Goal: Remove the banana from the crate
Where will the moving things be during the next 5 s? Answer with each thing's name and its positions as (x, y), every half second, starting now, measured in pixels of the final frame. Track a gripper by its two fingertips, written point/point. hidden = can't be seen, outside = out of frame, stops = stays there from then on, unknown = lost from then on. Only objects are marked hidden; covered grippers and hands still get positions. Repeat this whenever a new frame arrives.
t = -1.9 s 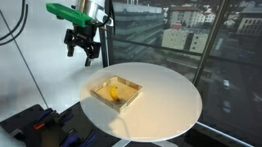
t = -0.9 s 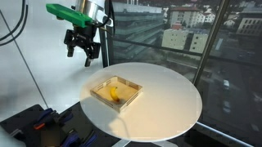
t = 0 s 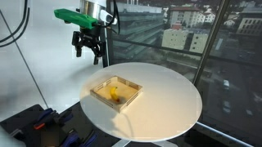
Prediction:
gripper: (95, 65)/(79, 58) (105, 61)/(90, 56) (112, 61)/(97, 56) (112, 61)/(97, 56) (112, 61)/(97, 56) (116, 52)/(102, 50) (120, 51)/(105, 49) (121, 56)/(107, 54) (122, 60)/(107, 58) (122, 63)/(107, 62) (122, 65)/(107, 65)

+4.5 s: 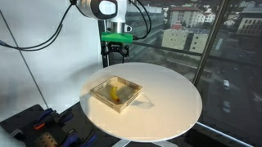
gripper: (122, 63)/(107, 62) (122, 66)/(107, 65) (123, 71)/(109, 70) (127, 69)/(114, 70) (128, 74)/(116, 76) (128, 79)/(116, 81) (128, 79)/(116, 81) (128, 80)/(116, 81) (126, 81)/(114, 82) (126, 81)/(114, 84) (125, 83)/(114, 85)

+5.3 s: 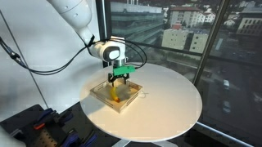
gripper: (125, 84)/(113, 86) (123, 85)/(112, 87) (122, 86)/(111, 88) (122, 87)/(111, 90) (121, 89)/(110, 92) (121, 89)/(110, 92) (120, 89)/(110, 91) (121, 90)/(110, 93) stops

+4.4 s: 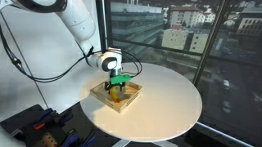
yellow banana: (114, 94) (115, 94) (115, 95) (116, 94) (117, 91) (119, 89) (119, 86) (118, 83) (117, 81) (120, 81) (125, 82)
gripper: (120, 91)/(110, 94) (120, 91)/(110, 94) (120, 92)/(109, 95) (118, 94)/(112, 95) (118, 93)/(113, 95) (119, 90)/(115, 91) (120, 86)/(116, 87) (119, 84)/(114, 85) (118, 81)/(114, 82) (122, 81)/(117, 81) (127, 83)/(122, 82)

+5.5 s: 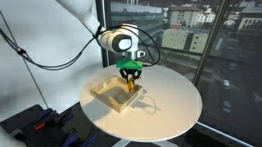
yellow banana: (131, 84) (136, 87) (138, 91) (140, 95) (142, 98) (145, 100) (144, 101) (141, 102) (138, 103) (136, 103) (136, 103)
gripper: (133, 84)/(128, 83) (138, 86)/(133, 85) (142, 89)/(136, 88) (142, 95)/(137, 94) (145, 98)/(139, 96) (148, 99)/(142, 97) (148, 101)/(142, 99) (148, 102)/(142, 100) (149, 102)/(141, 100) (152, 101)/(139, 97) (152, 100)/(139, 96)

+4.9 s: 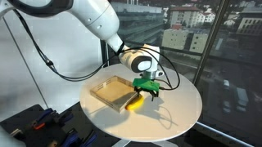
gripper: (152, 101)/(139, 97) (153, 96)/(140, 92) (152, 87)/(139, 85) (146, 82)/(133, 79) (141, 78)/(128, 75) (134, 76)/(122, 72) (128, 73)/(117, 69) (123, 70)/(112, 66) (118, 66)/(107, 63) (116, 64)/(105, 62) (115, 64)/(104, 62)

